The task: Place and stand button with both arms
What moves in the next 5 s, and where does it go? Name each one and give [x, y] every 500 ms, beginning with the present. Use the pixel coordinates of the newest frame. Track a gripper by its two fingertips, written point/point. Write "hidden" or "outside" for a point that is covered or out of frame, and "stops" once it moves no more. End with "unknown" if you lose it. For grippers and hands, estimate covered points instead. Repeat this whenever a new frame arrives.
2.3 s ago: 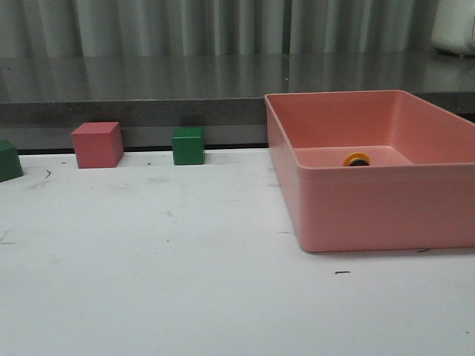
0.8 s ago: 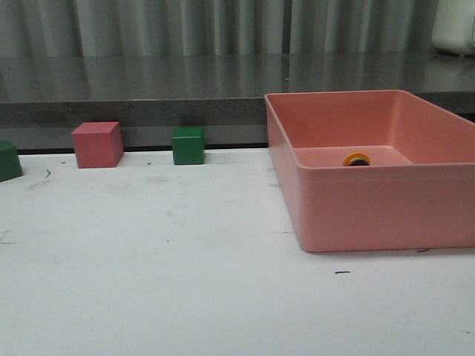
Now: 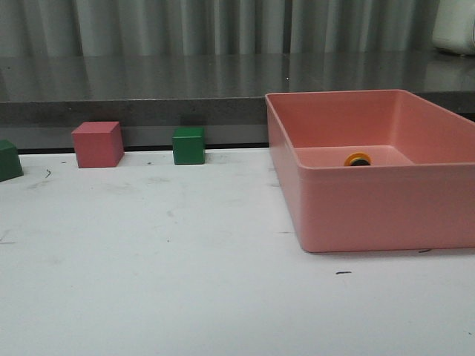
yellow-capped push button: [361, 179] [361, 179] [361, 179] [361, 179] [361, 179] [361, 179] [363, 141] [286, 69] [151, 128] [133, 204] [136, 221]
robot's right gripper: outside outside outside [366, 98]/[420, 102] [333, 158]/[381, 162] [336, 182]/[376, 186] [344, 158]/[373, 161] [274, 63]/[304, 67] [110, 115]/[146, 116] [113, 216]/[148, 214] [114, 225]/[150, 223]

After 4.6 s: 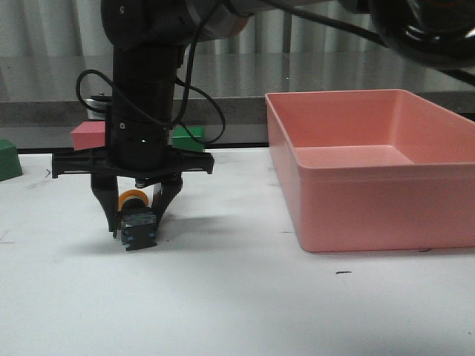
robot's left gripper: outside outside outside outside outside outside outside outside outside outside/[32, 36] [76, 128]/[131, 117]
robot's right gripper: [115, 226]/[150, 224] [111, 224]/[153, 222] [105, 121]/[131, 122] [129, 34]/[129, 34] outside outside outside stops

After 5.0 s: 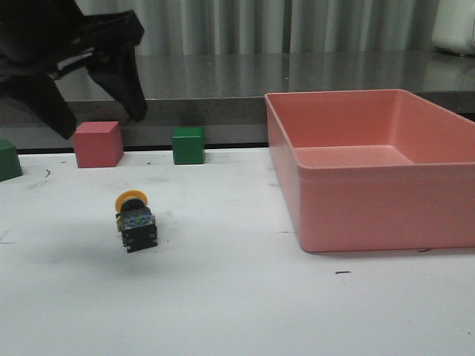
yellow-capped push button: [136, 221] [136, 221] [136, 221] [123, 220] [89, 166] [88, 164] [94, 176] [99, 187] [99, 197] [101, 201] [102, 202]
robot's left gripper: [78, 130]/[132, 119] [94, 203]/[148, 191] [114, 227]/[165, 217] [117, 232]/[148, 227] [78, 168]/[108, 167] [87, 129]/[113, 133] [134, 154]/[155, 162] [106, 196]/[129, 202] [105, 204]/[130, 212] [87, 130]/[130, 140] outside/[14, 18]

